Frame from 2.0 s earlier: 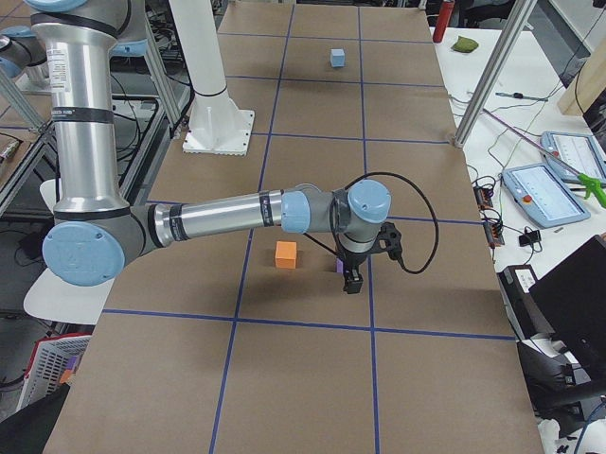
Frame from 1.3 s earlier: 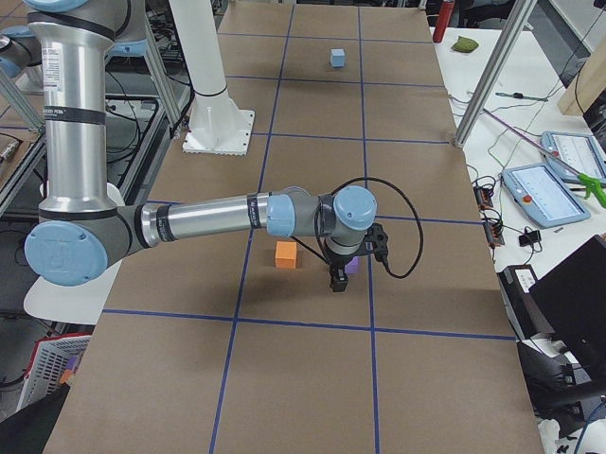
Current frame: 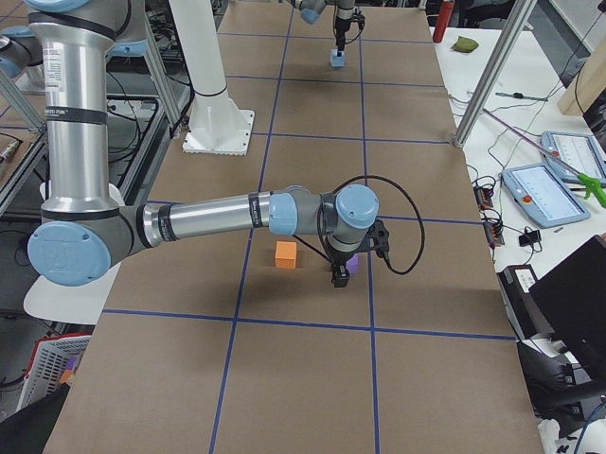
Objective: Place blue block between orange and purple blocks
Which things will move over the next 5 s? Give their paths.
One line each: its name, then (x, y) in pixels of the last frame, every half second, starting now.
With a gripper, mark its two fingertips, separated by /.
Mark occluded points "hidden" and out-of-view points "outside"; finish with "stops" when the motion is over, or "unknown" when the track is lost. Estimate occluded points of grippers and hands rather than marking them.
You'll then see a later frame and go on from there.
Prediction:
light blue block: (337, 58) (338, 59) (340, 60) (341, 65) (340, 90) (334, 124) (327, 155) (326, 159) stops
robot's left gripper: (332, 50)/(333, 59) (331, 55)/(332, 65) (331, 60)/(331, 69) (339, 65)/(339, 72) (333, 96)/(332, 104) (329, 134)/(329, 144) (325, 156)/(323, 166) (321, 156)/(318, 171) (328, 144)/(326, 160) (339, 111)/(339, 124) (347, 77)/(347, 87)
robot's right gripper: (329, 249)/(335, 280) (328, 250)/(334, 281) (327, 250)/(333, 280) (328, 248)/(334, 278) (330, 246)/(338, 277) (331, 245)/(339, 275) (330, 244)/(339, 274) (329, 243)/(337, 273) (330, 243)/(338, 273) (338, 222)/(342, 251) (341, 176)/(340, 199)

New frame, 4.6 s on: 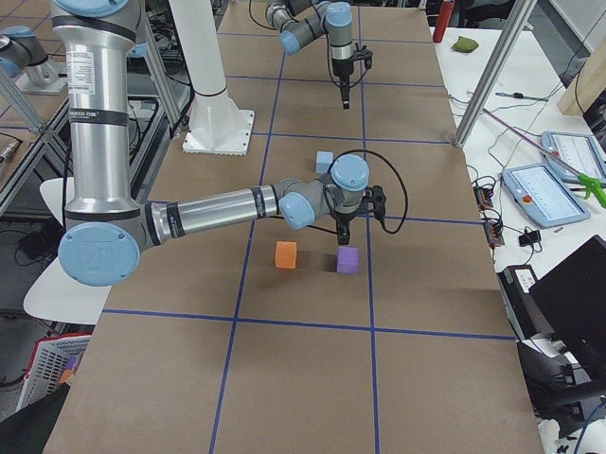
light blue block: (324, 163) (324, 163) (324, 163) (324, 163) (324, 163) (324, 169) (325, 183) (322, 214) (318, 244) (317, 251) (316, 257)
robot's left gripper: (343, 100)/(343, 111) (348, 74)/(348, 84) stops
robot's right gripper: (339, 212)/(341, 239) (338, 166)/(336, 188) (329, 149)/(328, 168) (325, 151)/(324, 169) (325, 153)/(324, 170) (325, 159)/(325, 172) (329, 168)/(328, 180) (323, 212)/(323, 227) (319, 241)/(318, 258) (318, 250)/(318, 266) (319, 252)/(318, 268)

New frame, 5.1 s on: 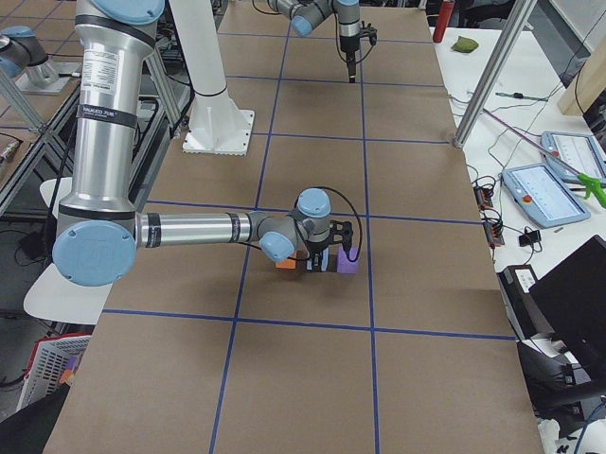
robot's left gripper: (347, 75)/(348, 85) (347, 75)/(348, 85) (347, 75)/(348, 85) (345, 71)/(346, 81) (333, 46)/(331, 56) (340, 22)/(335, 32) (343, 5)/(338, 12) (340, 2)/(336, 8) stops
robot's right gripper: (319, 252)/(318, 268) (316, 252)/(316, 268) (317, 246)/(316, 270) (323, 236)/(323, 261) (331, 243)/(331, 273) (333, 260)/(335, 293) (336, 256)/(338, 287) (337, 261)/(339, 292) (333, 253)/(335, 284) stops

